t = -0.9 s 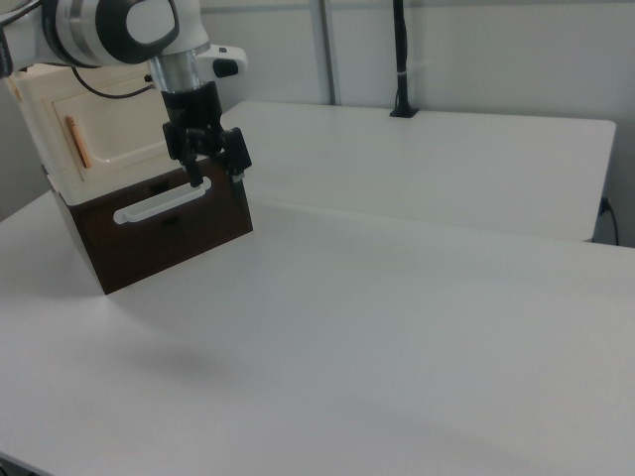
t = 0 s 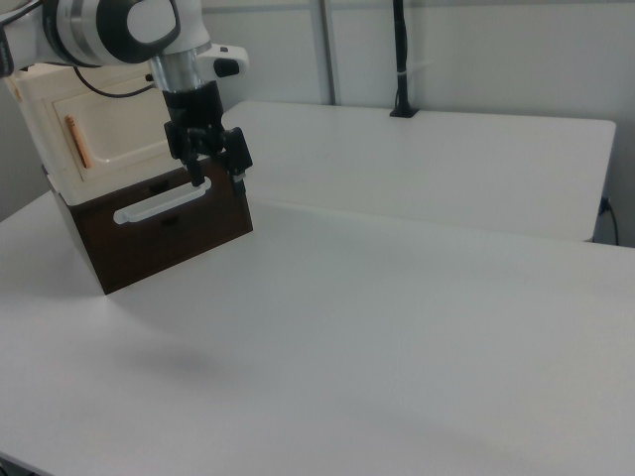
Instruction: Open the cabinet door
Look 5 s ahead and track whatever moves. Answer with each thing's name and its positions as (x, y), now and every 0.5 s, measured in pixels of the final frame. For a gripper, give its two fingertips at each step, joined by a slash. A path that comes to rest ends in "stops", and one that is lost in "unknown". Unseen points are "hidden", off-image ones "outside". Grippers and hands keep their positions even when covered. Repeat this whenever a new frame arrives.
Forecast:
gripper: (239, 195)/(202, 186) (236, 196)/(198, 187) (202, 164)/(157, 155) (138, 138)/(87, 139) (105, 124)/(52, 131) (102, 126)/(51, 140) (102, 121)/(52, 137) (100, 124)/(55, 138) (90, 131)/(65, 139) (81, 136)/(73, 138) (84, 139)/(76, 142)

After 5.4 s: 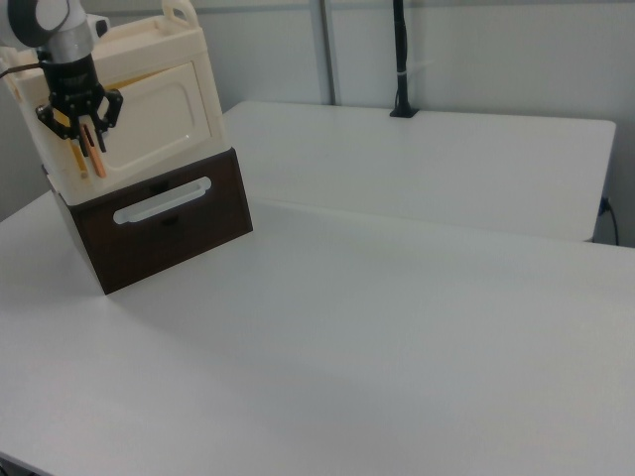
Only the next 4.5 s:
cream cabinet door with orange handle: (144, 124) (146, 125) (148, 126) (150, 127) (159, 127) (191, 121) (223, 116) (248, 112) stops
gripper: (103, 151)/(88, 155) (150, 129)/(105, 139) (121, 96)/(74, 106) (78, 94)/(31, 104) (109, 128)/(64, 135) (189, 134)/(143, 139) (217, 177)/(171, 180) (226, 188)/(184, 184) (222, 191)/(180, 186) (220, 189)/(179, 184)

